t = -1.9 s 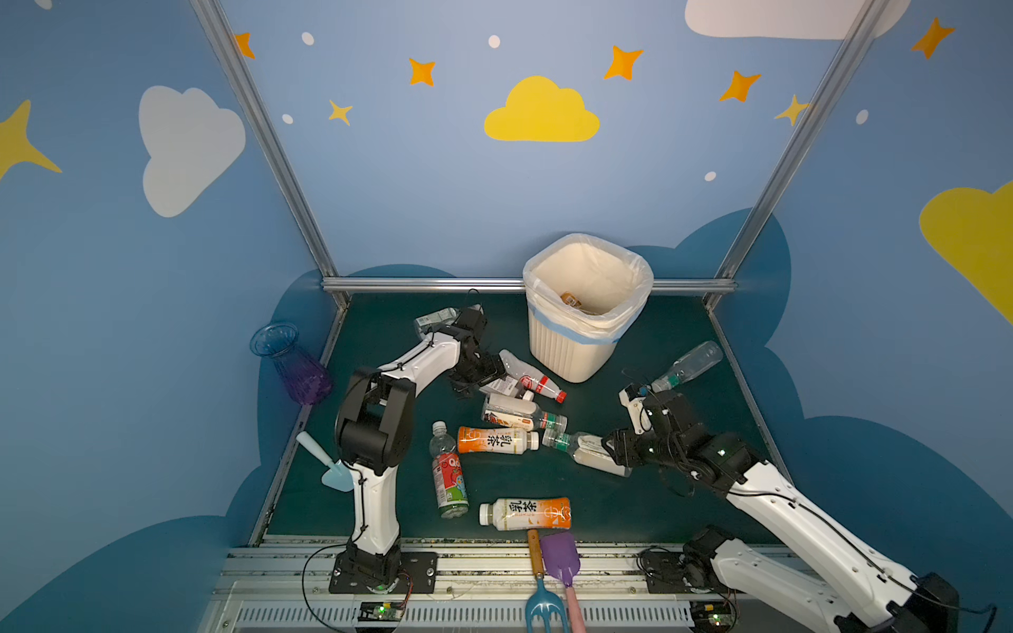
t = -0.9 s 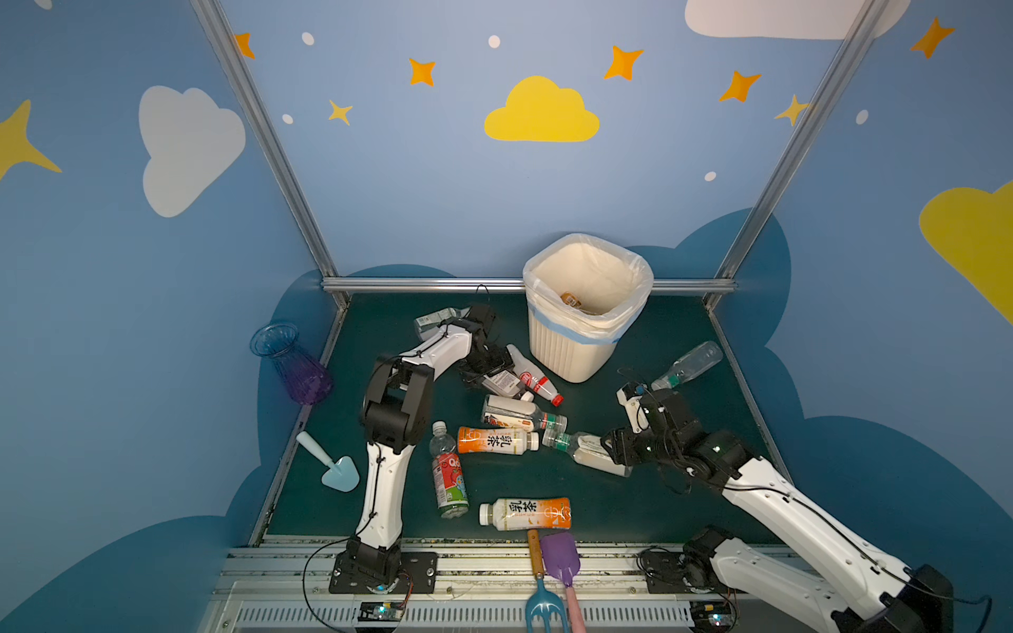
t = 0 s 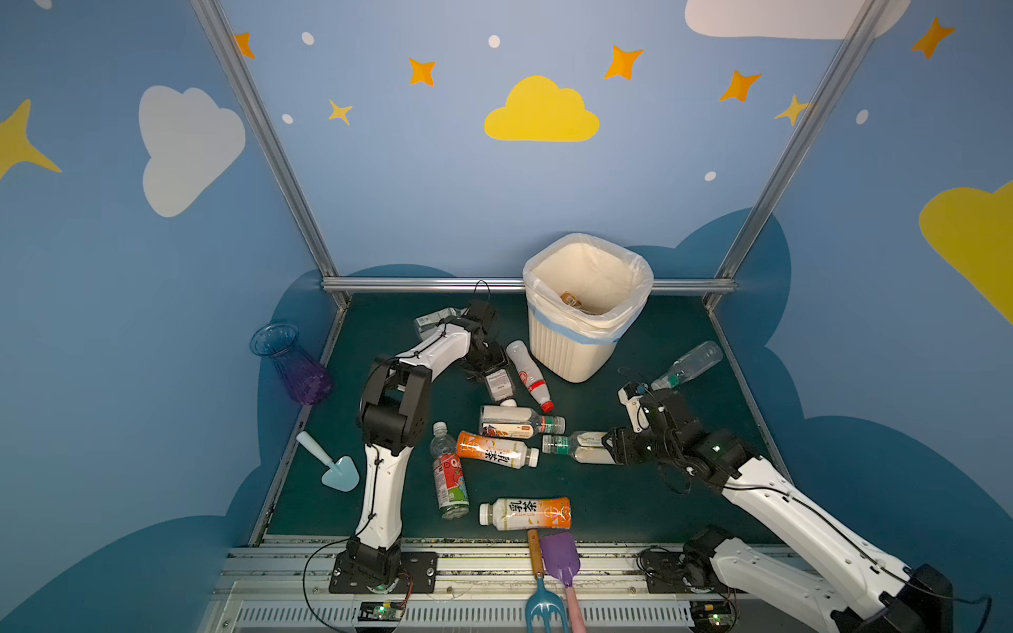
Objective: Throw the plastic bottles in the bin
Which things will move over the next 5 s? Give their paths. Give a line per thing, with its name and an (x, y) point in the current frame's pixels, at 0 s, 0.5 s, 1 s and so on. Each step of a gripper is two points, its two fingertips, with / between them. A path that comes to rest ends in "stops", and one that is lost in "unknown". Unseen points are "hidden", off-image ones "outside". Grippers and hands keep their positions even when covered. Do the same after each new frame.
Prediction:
clear bottle with pale pink label: (497, 381) (490, 364) (488, 327) (533, 234) hidden hidden hidden hidden hidden hidden hidden
left gripper: (481, 378)/(506, 366) (475, 356)/(496, 344) (478, 328)/(494, 307) (530, 273)/(540, 235) (506, 341)/(511, 308) (455, 411)/(456, 380) (424, 438)/(417, 408) (389, 453)/(380, 413) (384, 459)/(372, 416) stops
right gripper: (613, 462)/(605, 435) (612, 460)/(603, 435) (611, 456)/(603, 430) (610, 451)/(601, 424) (604, 458)/(594, 432) (568, 474)/(555, 448) (488, 487)/(475, 461) (456, 485)/(447, 459) (438, 483)/(457, 470) stops

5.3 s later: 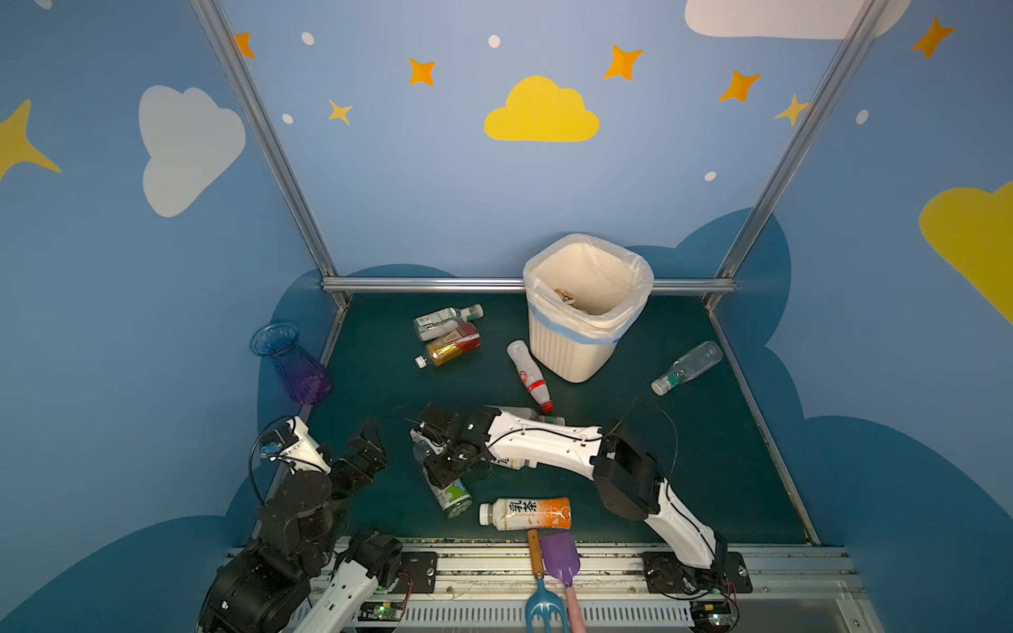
bottle with red and green label: (442, 476) (462, 392) (511, 324) (588, 297) stops
orange and white bottle: (527, 513) (527, 513) (527, 513) (527, 513) (527, 513) (527, 513) (527, 513) (527, 513) (527, 513) (527, 511) (525, 488)
left gripper: (385, 461)/(372, 419) (398, 450)/(385, 413) (414, 441)/(403, 406) (437, 444)/(431, 409) (466, 469)/(465, 436) (507, 506)/(517, 481) (534, 530)/(552, 508) (542, 532)/(559, 505) (548, 533)/(558, 502) (552, 525)/(549, 494) (547, 496)/(536, 469)
right gripper: (432, 483)/(456, 470) (462, 416)/(475, 398) (512, 347)/(516, 321) (616, 307)/(618, 275) (670, 380)/(678, 352) (653, 424)/(662, 397) (645, 428)/(654, 401) stops

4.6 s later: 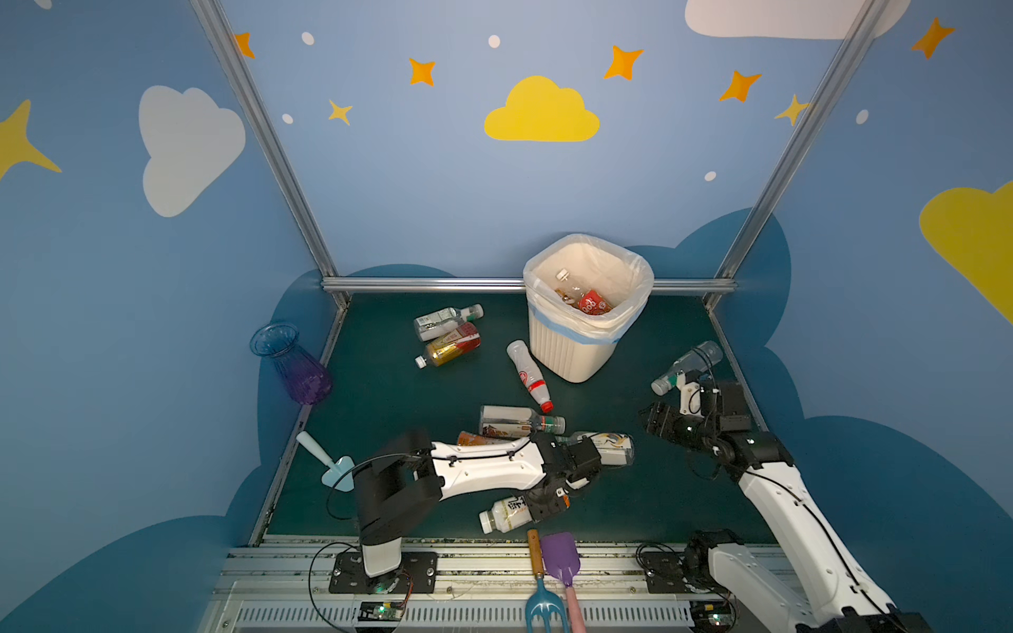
orange and white bottle: (527, 510) (524, 481) (501, 418) (544, 281) (586, 277) (609, 298) stops
left gripper: (552, 519)/(544, 491) (544, 487)/(533, 462) (506, 433)/(496, 404) (535, 312)/(552, 276) (539, 307)/(561, 272) (517, 368)/(530, 335) (486, 436)/(487, 404) (475, 439)/(475, 408) (471, 439)/(469, 406) stops
right gripper: (644, 429)/(652, 402) (644, 429)/(652, 402) (644, 429)/(652, 402) (643, 423)/(651, 396) (644, 418)/(651, 390) (655, 412)/(664, 385) (688, 391)/(700, 367) (714, 365)/(720, 342) (713, 361)/(712, 338) (710, 369)/(704, 346) (707, 377)/(695, 353)

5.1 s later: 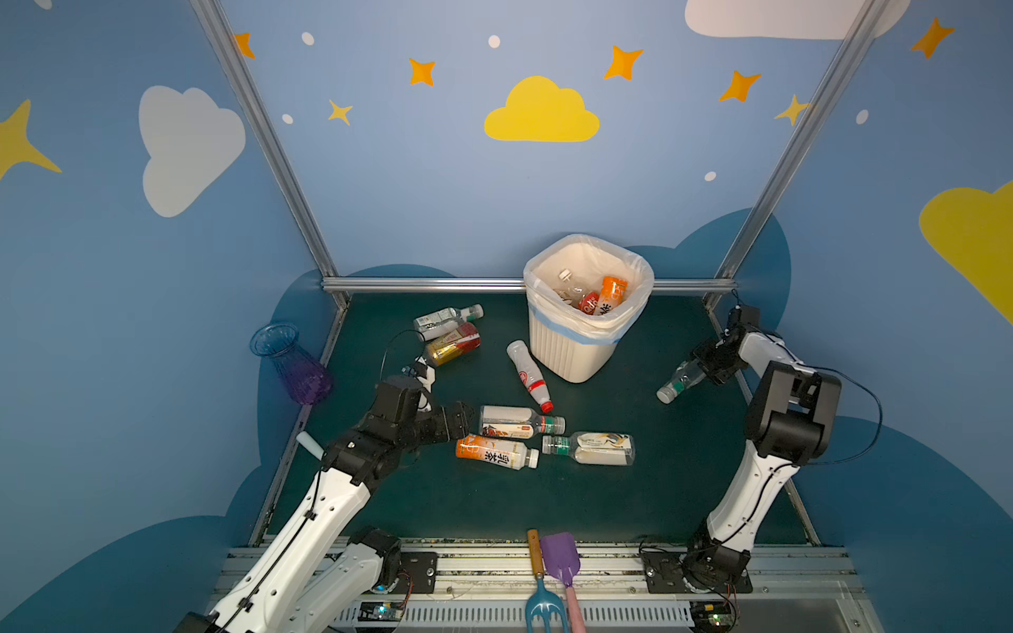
clear bottle with teal neck band: (692, 372) (723, 317) (693, 279) (571, 266) (585, 290) stops
left gripper: (467, 437)/(464, 402) (467, 436)/(463, 402) (466, 436)/(461, 402) (462, 437)/(457, 400) (465, 437)/(457, 403) (471, 403)/(468, 372) (470, 371)/(474, 343) (461, 355)/(470, 332) (464, 351)/(474, 329) (467, 351)/(472, 326) (470, 353)/(454, 337)
right gripper: (706, 378)/(693, 354) (725, 334)/(725, 303) (711, 293)/(716, 260) (647, 256)/(646, 228) (651, 362)/(654, 335) (640, 411)/(643, 383) (632, 433)/(634, 404) stops

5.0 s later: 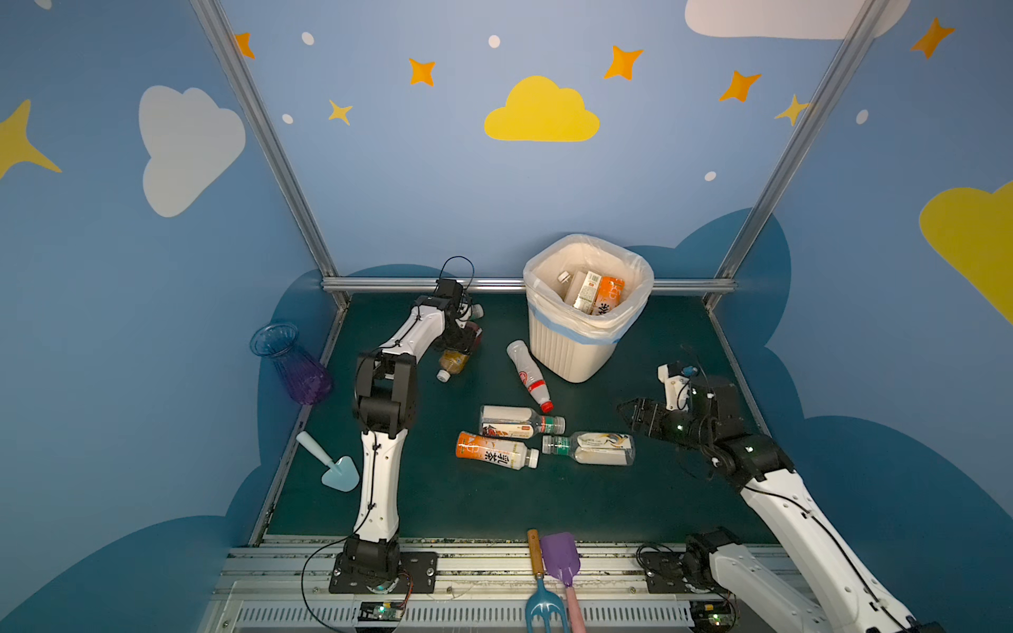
red and gold bottle: (459, 351) (462, 353) (465, 296) (521, 232) (552, 283) stops
left gripper: (470, 353)/(454, 337) (475, 351)/(454, 340) (466, 314)/(468, 284) (509, 266)/(530, 226) (543, 264)/(562, 234) (503, 346)/(513, 311) (457, 435)/(454, 399) (424, 448)/(416, 411) (412, 454)/(400, 414) (399, 459)/(389, 418) (399, 459)/(388, 418)
right gripper: (627, 429)/(628, 400) (635, 434)/(636, 404) (634, 433)/(635, 404) (630, 428)/(631, 400) (630, 421)/(630, 396) (605, 444)/(598, 419) (573, 473)/(557, 448) (503, 472)/(491, 445) (478, 470)/(479, 442) (470, 472)/(476, 440) (469, 465)/(476, 439)

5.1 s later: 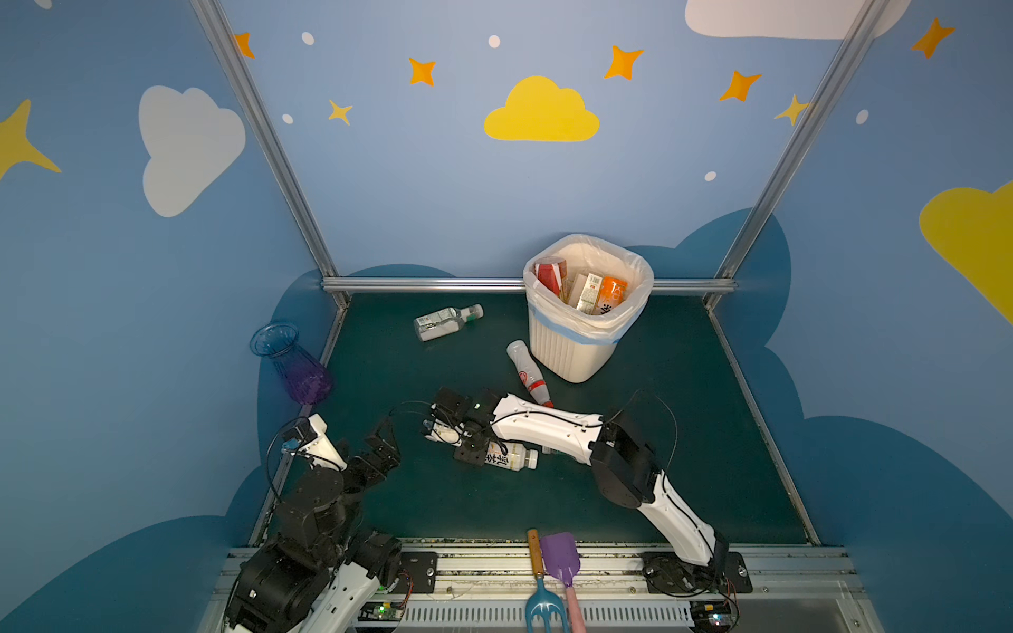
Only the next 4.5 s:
orange and white bottle: (495, 454) (541, 369) (584, 270) (583, 250) (576, 279) stops
small clear square bottle: (446, 321) (446, 321) (446, 321) (446, 321) (446, 321) (446, 321) (446, 321) (446, 321) (451, 325) (464, 334)
left gripper: (399, 459)/(388, 418) (409, 449)/(397, 412) (419, 438)/(408, 403) (424, 428)/(414, 393) (436, 413)/(426, 380) (453, 381)/(449, 351) (460, 344)/(459, 315) (451, 309)/(451, 283) (459, 316)/(455, 296) (481, 332)/(459, 323)
right gripper: (469, 464)/(476, 438) (535, 393)/(523, 365) (592, 305)/(567, 270) (603, 247)/(590, 213) (638, 277)/(628, 239) (635, 369)/(626, 332) (611, 444)/(603, 416) stops

